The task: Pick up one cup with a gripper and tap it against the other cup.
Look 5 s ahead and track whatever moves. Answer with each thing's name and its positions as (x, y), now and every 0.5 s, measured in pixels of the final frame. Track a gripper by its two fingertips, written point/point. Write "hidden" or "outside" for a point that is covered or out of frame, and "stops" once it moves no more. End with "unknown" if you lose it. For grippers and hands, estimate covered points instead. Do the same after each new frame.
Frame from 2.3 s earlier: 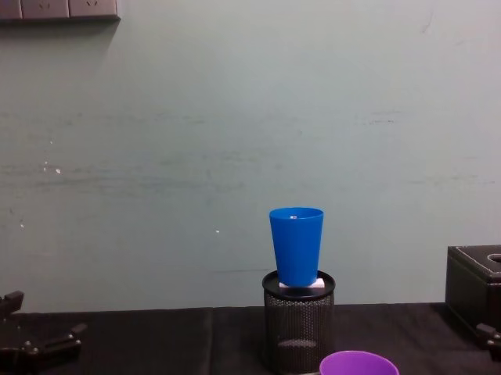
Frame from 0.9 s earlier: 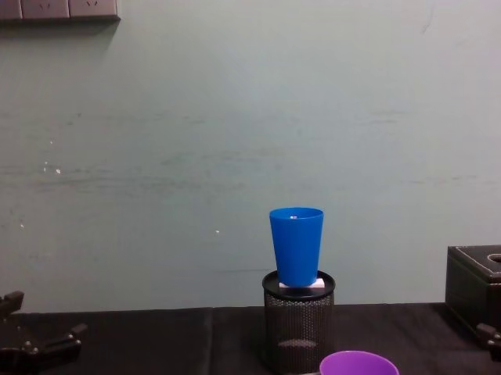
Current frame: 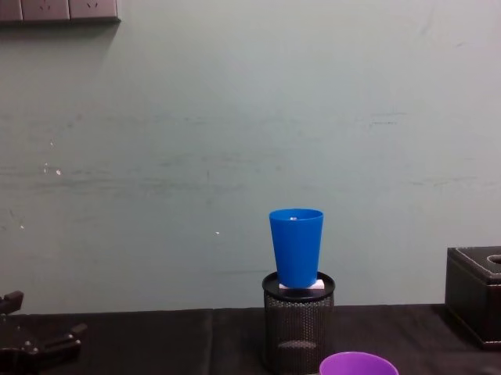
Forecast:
purple plastic cup: (355, 373) (355, 373) (355, 373) (355, 373) (355, 373) (354, 373) (352, 373) (337, 292) (330, 269) stops
right gripper: outside (387, 373)/(429, 370) (351, 373)/(397, 363) (340, 373)/(386, 364) (330, 373)/(375, 364) (329, 373)/(363, 370) (326, 373)/(360, 352) (314, 275)/(344, 251) (306, 250)/(337, 228) (305, 246)/(335, 224) (305, 246)/(336, 224)

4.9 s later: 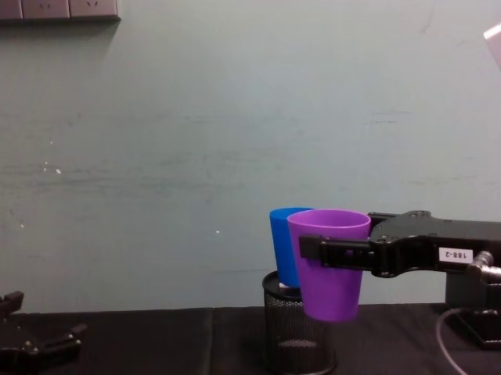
purple plastic cup: (330, 265) (330, 265) (330, 265) (330, 265) (330, 265) (330, 265) (324, 260) (317, 254) (310, 248) (307, 239) (307, 234)
right gripper: (305, 246)/(336, 224) (305, 246)/(336, 224) (305, 247)/(336, 224) (305, 247)/(336, 224) (305, 247)/(336, 224) (305, 247)/(336, 224) (300, 242)/(330, 222) (294, 237)/(323, 218) (287, 231)/(316, 215) (285, 221)/(314, 208) (285, 216)/(313, 204)

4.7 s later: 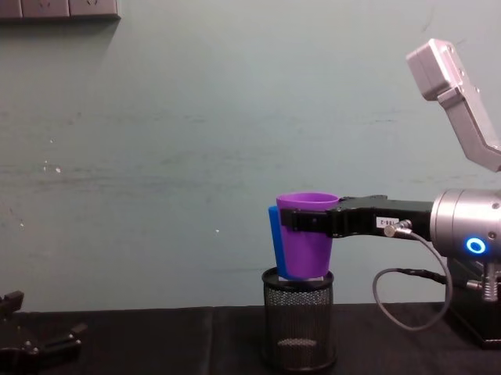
purple plastic cup: (307, 235) (307, 234) (307, 233) (307, 233) (307, 233) (307, 233) (307, 233) (307, 233) (307, 233) (306, 237) (304, 246)
right gripper: (285, 217)/(313, 205) (285, 215)/(313, 203) (285, 213)/(313, 202) (285, 214)/(313, 202) (285, 214)/(313, 202) (285, 214)/(313, 202) (285, 214)/(313, 202) (285, 214)/(313, 202) (285, 214)/(313, 202) (284, 218)/(313, 205) (280, 227)/(312, 212)

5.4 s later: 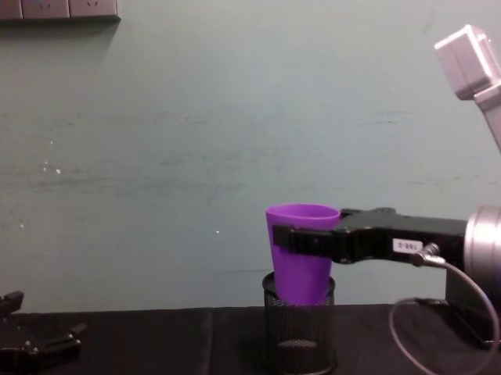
purple plastic cup: (302, 254) (333, 321) (344, 373) (347, 373) stops
right gripper: (278, 235)/(311, 218) (306, 305)/(344, 277) (319, 366)/(354, 334) (322, 370)/(357, 343) (324, 373)/(360, 351) (324, 373)/(367, 352) (323, 373)/(377, 350) (363, 350)/(400, 333) (403, 325)/(424, 315) (435, 305)/(443, 301) (434, 302)/(442, 299)

